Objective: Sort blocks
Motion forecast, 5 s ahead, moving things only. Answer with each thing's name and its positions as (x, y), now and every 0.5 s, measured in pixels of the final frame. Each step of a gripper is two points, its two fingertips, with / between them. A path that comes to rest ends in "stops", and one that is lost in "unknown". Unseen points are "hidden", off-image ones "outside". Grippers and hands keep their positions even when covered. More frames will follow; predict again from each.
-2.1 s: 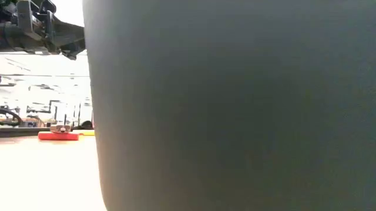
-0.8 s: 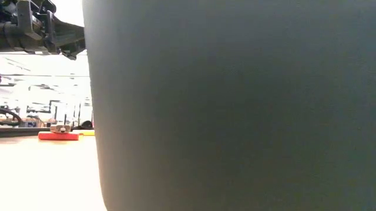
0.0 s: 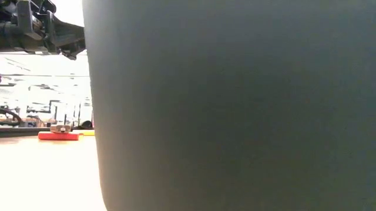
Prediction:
black robot gripper: (95, 32)/(100, 40) (95, 32)/(100, 40) (95, 32)/(100, 40) (95, 32)/(100, 40) (94, 29)/(101, 40) (90, 21)/(102, 38) (88, 18)/(102, 38) (97, 23)/(107, 39) (105, 22)/(113, 34) (103, 27)/(114, 35) (100, 30)/(114, 33)

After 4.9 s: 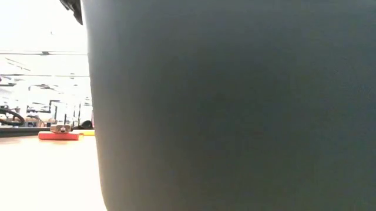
black robot gripper: (101, 31)/(115, 35) (97, 23)/(113, 25) (76, 83)/(92, 83) (60, 109)/(79, 108) (54, 126)/(74, 123) (52, 133)/(70, 129) (60, 105)/(76, 102) (76, 55)/(89, 53) outside outside outside

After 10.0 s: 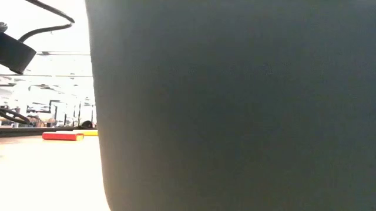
black robot gripper: outside (0, 132)/(0, 130) (0, 127)/(0, 126) (0, 131)/(0, 129) (0, 142)/(0, 139) (0, 145)/(0, 142) outside outside outside outside outside

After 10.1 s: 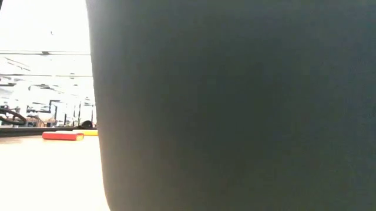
grey plastic bin: (237, 104) (237, 104) (237, 104) (237, 104) (237, 104) (237, 104) (232, 104) (223, 104) (213, 101) stops
black robot gripper: outside outside outside outside outside (120, 26)/(129, 28) outside outside (169, 39)/(168, 35) (169, 41)/(168, 36) (167, 46)/(166, 41)

